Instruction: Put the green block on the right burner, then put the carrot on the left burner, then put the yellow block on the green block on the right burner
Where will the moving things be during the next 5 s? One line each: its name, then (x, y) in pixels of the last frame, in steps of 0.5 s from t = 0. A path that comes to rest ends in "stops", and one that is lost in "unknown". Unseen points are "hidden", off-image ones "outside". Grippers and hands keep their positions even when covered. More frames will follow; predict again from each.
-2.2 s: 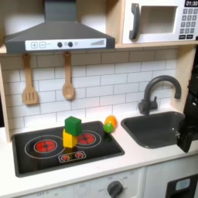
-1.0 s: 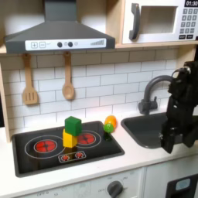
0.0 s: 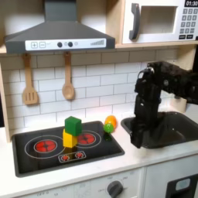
gripper: (147, 140) (137, 139) (126, 135) (115, 132) (109, 131) (109, 131) (105, 133) (94, 132) (92, 127) (85, 125) (81, 124)

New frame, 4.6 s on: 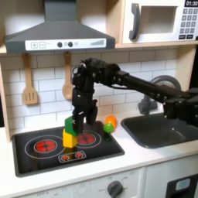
gripper: (84, 125) (79, 124) (75, 123) (75, 124) (73, 125) (71, 125) (71, 125) (71, 127) (71, 127) (72, 128) (73, 128)

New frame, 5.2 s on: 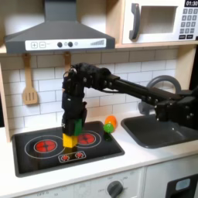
green block: (74, 126) (73, 127) (71, 128) (74, 126) (80, 125) (86, 124) (91, 126) (92, 128) (93, 132) (93, 135) (92, 137)
gripper: (73, 128) (71, 128) (70, 128) (73, 124) (78, 121) (86, 124) (90, 126) (92, 127) (93, 133) (93, 136) (91, 137)

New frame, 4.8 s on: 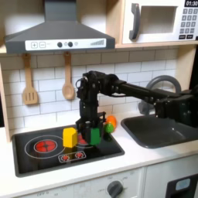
gripper: (92, 136) (91, 138) (93, 135) (92, 130) (92, 131) (93, 128) (93, 123) (93, 126) (92, 127) (95, 130) (96, 128)

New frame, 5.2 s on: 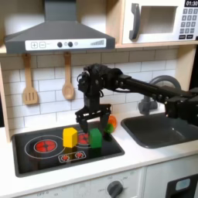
gripper: (94, 127) (95, 120) (99, 124) (102, 126) (103, 126) (105, 125) (109, 123) (113, 125) (112, 121) (106, 121) (108, 125)

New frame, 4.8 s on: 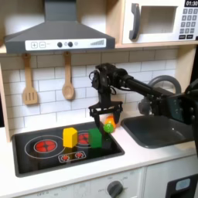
orange toy carrot: (110, 124) (110, 124) (110, 124) (110, 124) (110, 124) (110, 124) (109, 123) (104, 120) (98, 113) (91, 115) (84, 118)
gripper: (107, 122) (110, 124) (114, 125) (114, 120) (109, 120) (108, 124) (108, 125) (103, 122) (97, 114) (90, 115) (82, 118)

